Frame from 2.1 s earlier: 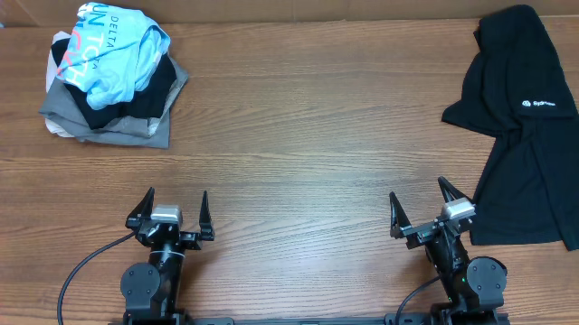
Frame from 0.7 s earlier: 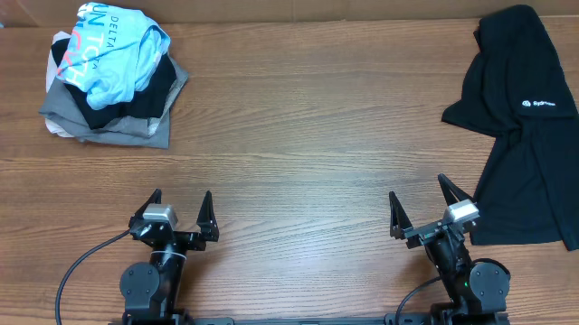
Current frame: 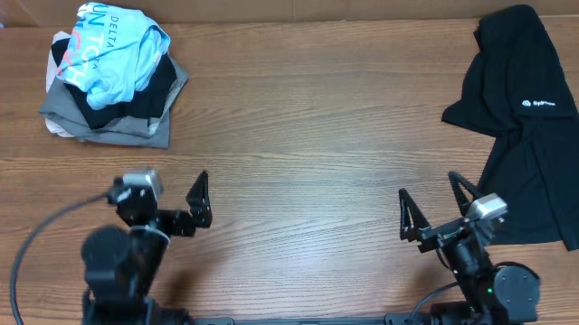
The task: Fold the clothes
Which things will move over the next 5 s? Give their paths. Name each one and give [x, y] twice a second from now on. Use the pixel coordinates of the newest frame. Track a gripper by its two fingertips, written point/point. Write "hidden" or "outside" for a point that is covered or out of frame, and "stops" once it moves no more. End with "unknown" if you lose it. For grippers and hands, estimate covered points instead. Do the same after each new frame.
black t-shirt: [527, 134] [527, 134] [527, 134] [527, 134] [527, 134] [527, 134] [527, 134] [527, 134] [525, 134] [504, 138] [430, 156]
robot's left gripper: [152, 169]/[203, 172] [151, 126]/[204, 129] [169, 119]/[215, 124] [192, 122]/[231, 124] [192, 116]/[231, 118] [192, 116]/[231, 118] [192, 116]/[231, 118] [192, 116]/[231, 118] [194, 116]/[221, 117] [156, 78]/[186, 77] [114, 78]/[155, 72]
robot's right gripper: [403, 189]/[449, 172] [413, 124]/[465, 118] [389, 82]/[434, 84] [439, 53]/[480, 68] [436, 85]/[464, 96] [440, 103]/[464, 111] [443, 112]/[474, 124] [445, 122]/[467, 132] [453, 128]/[453, 128] [398, 98]/[398, 98] [252, 180]/[260, 175]

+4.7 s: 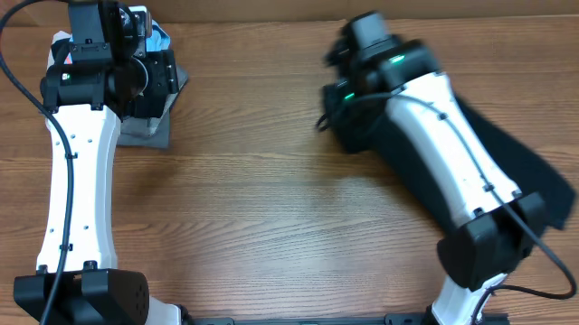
black t-shirt: [451, 152] [416, 159] [381, 167] [353, 173] [353, 173] [353, 173] [356, 171] [360, 167] [365, 163] stops
robot's left gripper: [137, 73]/[173, 70] [108, 79]/[152, 73] [146, 79]/[186, 76] [205, 99]/[240, 102] [210, 104]/[241, 107] [208, 104]/[238, 107] [207, 100]/[237, 103] [207, 97]/[237, 99] [206, 89]/[238, 92] stops
robot's right gripper: [329, 118]/[329, 118] [247, 180]/[269, 170] [355, 110]/[385, 116] [363, 126]/[386, 133] [358, 127]/[375, 132] [365, 132]/[365, 132] [367, 60]/[367, 60] [387, 11]/[389, 12] [410, 54]/[442, 74] [486, 123]/[518, 158] [499, 165]/[522, 195]

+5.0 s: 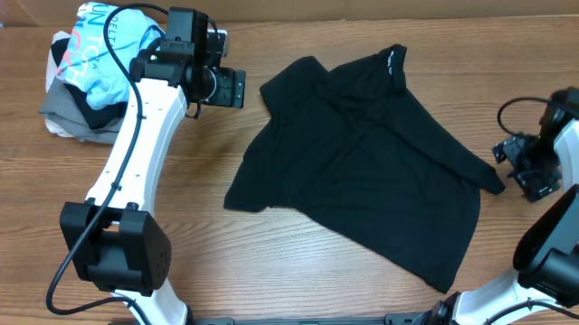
black t-shirt: [366, 162] [366, 162] [368, 160] [377, 155] [379, 154] [366, 156] [346, 158] [327, 160] [314, 162] [303, 163] [303, 163]
robot's left gripper: [203, 89]/[241, 92] [203, 89]/[242, 92] [203, 88]/[241, 91] [199, 77]/[238, 80] [216, 65]/[256, 73] [257, 95]/[290, 102] [265, 120]/[265, 120] [177, 160]/[181, 159] [182, 110]/[215, 111] [240, 42]/[279, 53] [249, 64]/[282, 74]
robot's right gripper: [499, 165]/[522, 195] [482, 177]/[495, 195] [507, 151]/[507, 152] [515, 115]/[525, 127] [489, 87]/[518, 116] [439, 83]/[471, 105] [437, 90]/[469, 112] [432, 96]/[464, 118] [432, 95]/[465, 117] [434, 90]/[467, 111] [434, 91]/[467, 112]

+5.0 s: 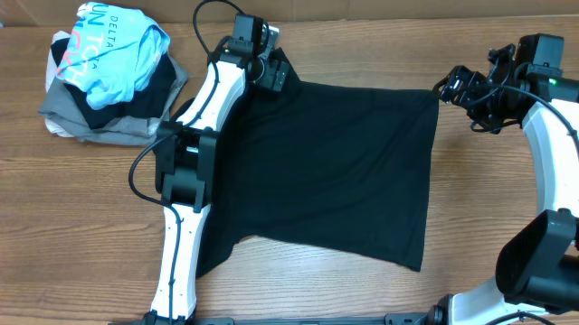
black t-shirt: [303, 163] [303, 163] [302, 161] [289, 146] [284, 144] [284, 140] [284, 139] [284, 139] [284, 139] [289, 137] [308, 135]
robot's left gripper: [249, 64]/[282, 74] [252, 54]/[282, 62] [263, 55]/[266, 55] [226, 16]/[230, 15] [222, 26]/[227, 25] [207, 15]/[207, 15] [208, 16]/[209, 16] [208, 16]/[209, 16] [208, 18]/[209, 17] [208, 19]/[209, 19] [199, 5]/[204, 3]
robot's right gripper: [434, 91]/[467, 112] [434, 91]/[467, 112] [434, 90]/[467, 112] [435, 86]/[468, 107] [425, 62]/[459, 79] [401, 57]/[429, 65] [388, 72]/[410, 78] [377, 56]/[380, 56] [372, 74]/[372, 74] [403, 73]/[403, 73] [428, 78]/[428, 78]

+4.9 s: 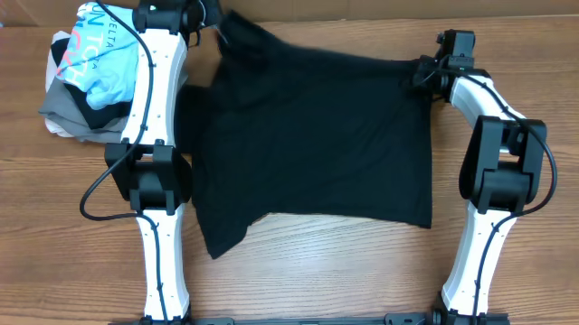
black t-shirt: [303, 135] [327, 139] [327, 139] [327, 139] [327, 139] [327, 139] [328, 139] [330, 138] stops
robot's left gripper: [202, 8]/[206, 7] outside [144, 5]/outside [160, 80]/[206, 70] [174, 192]/[212, 172] [209, 238]/[234, 220] [227, 231]/[228, 230] [229, 187]/[230, 187] [221, 179]/[222, 179] [215, 174]/[216, 174] [214, 172]/[214, 172]
robot's right gripper: [425, 76]/[425, 76] [436, 83]/[453, 92] [483, 34]/[517, 57] [504, 120]/[539, 152] [460, 198]/[488, 233] [449, 200]/[474, 233] [450, 203]/[472, 233] [438, 221]/[454, 242] [421, 227]/[438, 249] [413, 224]/[425, 238] [415, 239]/[415, 239]

